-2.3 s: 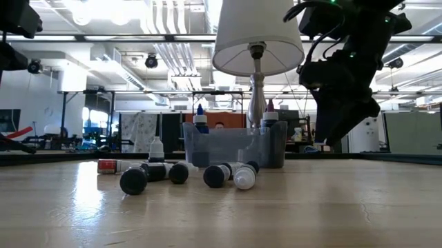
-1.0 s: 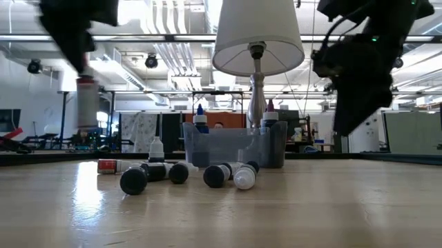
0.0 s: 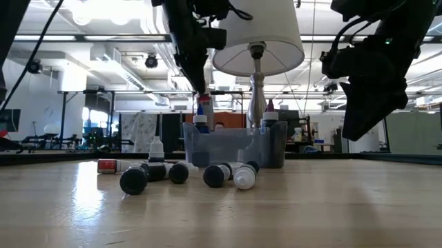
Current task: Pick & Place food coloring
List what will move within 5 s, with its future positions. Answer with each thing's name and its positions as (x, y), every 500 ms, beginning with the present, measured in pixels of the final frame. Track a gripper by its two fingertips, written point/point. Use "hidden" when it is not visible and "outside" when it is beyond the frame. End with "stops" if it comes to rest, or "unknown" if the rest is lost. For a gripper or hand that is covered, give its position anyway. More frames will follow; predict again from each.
large red-capped bottle: (206, 110) (207, 121) (202, 133) (198, 135) stops
small red dropper bottle: (115, 167) (115, 167) (115, 167) (115, 167) (115, 167) (115, 167) (115, 167) (115, 166) (118, 165) (140, 151) (188, 118)
robot's left gripper: (202, 92)/(203, 92) (203, 103)/(204, 103) (198, 114)/(198, 114) (197, 112)/(198, 113) (196, 115)/(197, 115) (194, 92)/(196, 92) (147, 99)/(143, 93) (123, 149)/(119, 147) (123, 168)/(122, 169) (139, 155)/(140, 155) (201, 55)/(202, 53)
robot's right gripper: (345, 139)/(351, 140) (350, 144)/(355, 145) stops

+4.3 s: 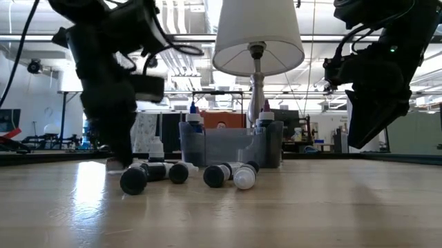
small red dropper bottle: (120, 165) (169, 131) (217, 98) hidden hidden hidden hidden hidden hidden hidden hidden
small dark dropper bottle: (249, 168) (249, 168) (249, 168) (249, 168) (249, 168) (249, 168) (250, 168) (249, 155) (238, 94) (220, 109) hidden
robot's left gripper: (134, 163)/(134, 163) (160, 117)/(160, 115) (230, 72)/(232, 71) (212, 77)/(217, 71) (144, 64)/(148, 53) (121, 65)/(125, 53) (120, 57)/(124, 44) (117, 58)/(121, 47) (106, 69)/(110, 62) (105, 69)/(107, 61) (114, 84)/(112, 72)
robot's right gripper: (351, 147)/(355, 148) (351, 147)/(355, 148) (350, 147)/(354, 148) (333, 135)/(331, 137) (285, 130)/(273, 125) (255, 146)/(241, 141) (259, 165)/(245, 161) (261, 176)/(253, 174) (242, 105)/(242, 106) (222, 94)/(227, 97) (237, 67)/(245, 72)

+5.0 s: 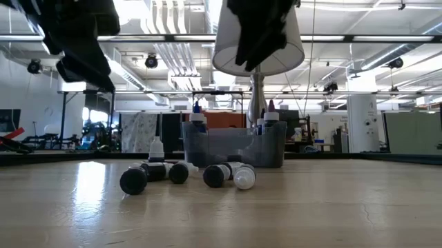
small dark dropper bottle: (142, 169) (142, 169) (142, 169) (142, 169) (137, 168) (183, 127) (229, 86) hidden hidden hidden hidden
small white-capped dropper bottle: (157, 154) (157, 154) (157, 154) (170, 154) stops
robot's left gripper: (114, 84)/(112, 72) (120, 127)/(128, 115) (130, 156)/(142, 151) (138, 171)/(152, 165) (140, 174)/(147, 173) (185, 82)/(186, 81) (227, 86)/(230, 84) (203, 63)/(209, 55) (113, 69)/(120, 57) (76, 88)/(78, 79) (61, 108)/(61, 101)
robot's right gripper: (237, 67)/(245, 72) (304, 81)/(326, 83) (333, 81)/(352, 80) (361, 89)/(380, 87) (360, 90)/(378, 88) (348, 62)/(365, 66) (347, 61)/(364, 64) (351, 62)/(352, 71) (290, 94)/(312, 110) (253, 121)/(292, 139) (238, 148)/(281, 156)

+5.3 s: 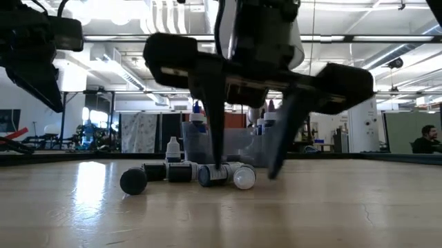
small white-capped dropper bottle: (245, 177) (254, 176) (260, 119) (247, 89) hidden hidden hidden hidden hidden hidden hidden
robot's left gripper: (61, 106)/(60, 99) (63, 103)/(61, 96) (66, 102)/(63, 95) (85, 90)/(87, 78) (102, 97)/(109, 85) (147, 118)/(144, 111) (181, 151)/(170, 155) (187, 172)/(175, 176) (186, 167)/(183, 168) (206, 82)/(206, 81) (233, 101)/(236, 100)
robot's right gripper: (223, 169)/(268, 176) (245, 184)/(269, 186) (254, 127)/(262, 128) (241, 90)/(249, 91) (238, 70)/(256, 73) (266, 59)/(283, 67) (290, 43)/(314, 56) (284, 45)/(308, 56) (287, 48)/(310, 58) (282, 46)/(303, 54) (281, 45)/(303, 53)

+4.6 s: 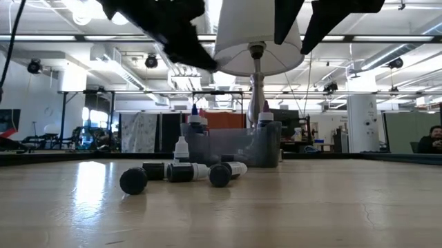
small white-labelled dropper bottle: (233, 170) (233, 170) (233, 170) (233, 170) (233, 170) (234, 170) (244, 145) hidden hidden hidden hidden
robot's left gripper: (217, 68)/(217, 67) (231, 104)/(235, 103) (159, 74)/(152, 65) (97, 89)/(93, 75) (113, 74)/(113, 58) (116, 72)/(117, 57) (116, 72)/(117, 56) (117, 72)/(117, 56) (127, 83)/(126, 68) (165, 118)/(156, 113) (186, 144)/(173, 145)
robot's right gripper: (280, 46)/(302, 54) (281, 44)/(304, 52) (289, 72)/(301, 82) (271, 113)/(254, 111) (257, 155)/(236, 150) (251, 180)/(234, 174) (250, 145)/(249, 146) (233, 83)/(239, 84) (240, 65)/(244, 70) (261, 46)/(277, 56) (281, 43)/(303, 54)

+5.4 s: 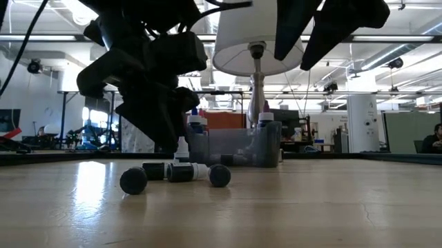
small white-capped dropper bottle: (182, 154) (202, 122) (222, 90) hidden hidden hidden hidden hidden hidden hidden hidden
small dark purple dropper bottle: (220, 175) (220, 175) (220, 175) (220, 175) (220, 175) (220, 175) (237, 175) (253, 174) (265, 174) (270, 175) (272, 174)
robot's left gripper: (188, 150)/(180, 150) (196, 139)/(195, 139) (218, 84)/(217, 84) (225, 108)/(226, 108) (210, 84)/(207, 81) (131, 108)/(121, 102) (103, 91)/(95, 80) (108, 79)/(102, 68) (111, 80)/(106, 70) (114, 84)/(109, 76) (115, 83)/(110, 75)
robot's right gripper: (280, 61)/(302, 69) (282, 60)/(304, 68) (287, 37)/(308, 46) (317, 37)/(335, 41) (313, 48)/(328, 54) (241, 115)/(268, 125) (193, 165)/(227, 172) (225, 177)/(248, 177) (238, 163)/(258, 162) (236, 156)/(288, 157) (245, 186)/(286, 185)

